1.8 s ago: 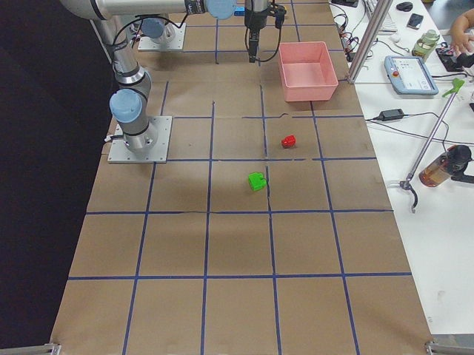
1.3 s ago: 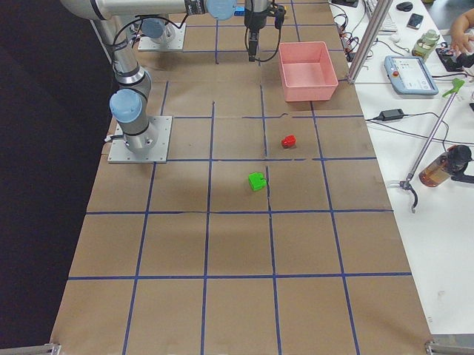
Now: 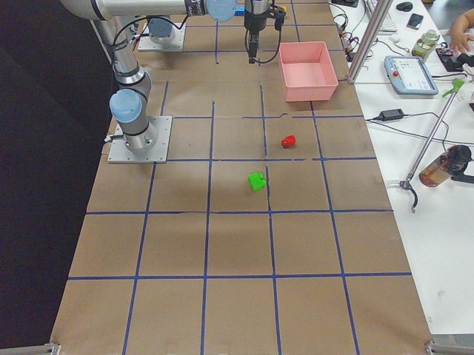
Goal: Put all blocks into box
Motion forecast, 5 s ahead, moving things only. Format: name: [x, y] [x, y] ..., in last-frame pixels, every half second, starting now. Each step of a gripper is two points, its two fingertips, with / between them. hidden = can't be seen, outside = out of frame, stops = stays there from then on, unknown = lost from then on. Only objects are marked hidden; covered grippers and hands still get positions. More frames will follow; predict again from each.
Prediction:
green block: [257, 181] [257, 181] [257, 181] [257, 181] [257, 181] [257, 181] [257, 181] [257, 181] [260, 179] [269, 173] [274, 148]
blue block: [241, 11] [241, 11] [241, 11] [241, 11] [241, 11] [243, 10] [246, 7] [249, 4] [258, 3] [276, 3] hidden
left gripper: [252, 63]/[252, 58] [256, 80]/[256, 74] [257, 112]/[255, 104] [258, 140]/[254, 132] [259, 163]/[254, 154] [260, 179]/[254, 170] [261, 182]/[255, 173] [262, 185]/[256, 175] [266, 184]/[259, 175] [275, 178]/[269, 169] [279, 154]/[274, 145]
right gripper: outside outside outside outside outside [244, 10]/[244, 5] [247, 7]/[247, 3] [250, 5]/[250, 1] [258, 4]/[258, 0] [276, 6]/[276, 1] [288, 26]/[288, 21]

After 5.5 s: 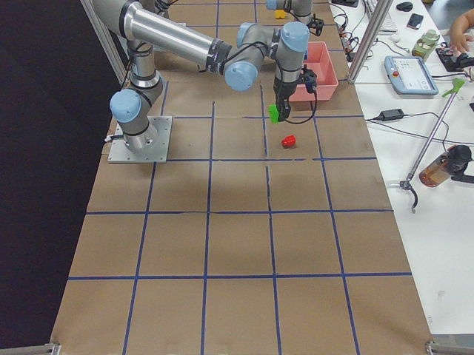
green block: [277, 113] [277, 101] [279, 90] [286, 81] [293, 72] [296, 72] [296, 75] [296, 79] stops
yellow block: [281, 12] hidden hidden hidden hidden hidden hidden hidden hidden [295, 9] [297, 27]
left gripper: [281, 121]/[278, 112] [280, 108]/[278, 99] [281, 96]/[280, 88] [288, 87]/[287, 79] [295, 77]/[295, 70] [298, 78]/[297, 71] [299, 83]/[298, 76] [299, 88]/[299, 80] [301, 104]/[300, 95] [303, 124]/[301, 115] [299, 132]/[297, 124]
right gripper: [298, 56]/[298, 50] [297, 61]/[297, 55] [297, 64]/[297, 58] outside outside outside outside [281, 14]/[281, 8] [286, 13]/[285, 8] [293, 13]/[292, 7] [295, 31]/[293, 24]

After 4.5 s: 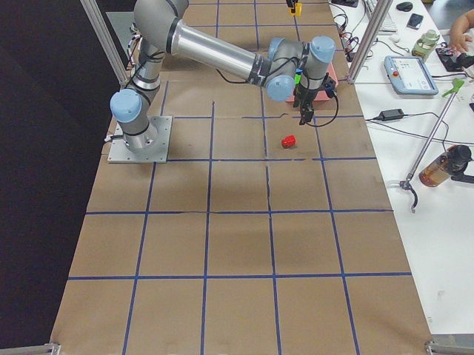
red block: [288, 141] [288, 141] [288, 141] [288, 141] [291, 122] [294, 103] [295, 90] hidden hidden hidden hidden
yellow block: [295, 9] [297, 27] [299, 46] [301, 64] [306, 68] [311, 71] [314, 73] stops
left gripper: [303, 124]/[301, 115] [299, 132]/[297, 124] [296, 140]/[293, 132] [292, 148]/[290, 141] [294, 128]/[293, 121] [297, 109]/[296, 102] [299, 93]/[298, 87] [299, 86]/[299, 80] [300, 79]/[300, 73] [288, 75]/[288, 69] [271, 73]/[271, 67]
right gripper: [293, 13]/[292, 7] [295, 31]/[293, 24] [296, 49]/[294, 42] [298, 67]/[295, 60] outside outside outside outside outside outside outside

